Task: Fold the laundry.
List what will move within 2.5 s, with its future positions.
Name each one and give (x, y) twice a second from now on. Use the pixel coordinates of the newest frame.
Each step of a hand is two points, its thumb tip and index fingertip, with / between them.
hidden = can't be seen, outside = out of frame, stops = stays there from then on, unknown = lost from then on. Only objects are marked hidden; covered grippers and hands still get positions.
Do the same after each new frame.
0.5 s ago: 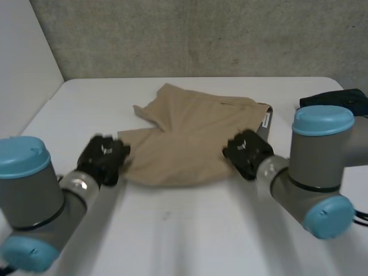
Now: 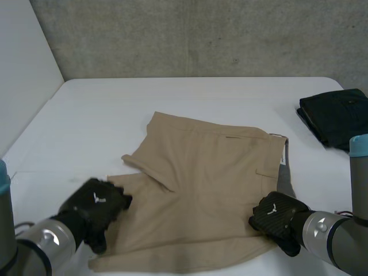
khaki shorts: (204, 197) (203, 193) (205, 175) (215, 147) stops
left black robot hand: (106, 244)/(125, 208) (115, 248)/(127, 225) (129, 175)/(136, 161) (155, 114)/(157, 106) (154, 126)/(163, 78) (148, 153)/(158, 102)
right black robot hand: (271, 235)/(252, 224) (267, 217)/(254, 206) (268, 186)/(259, 175) (270, 130)/(265, 121) (278, 152)/(268, 112) (277, 186)/(267, 149)

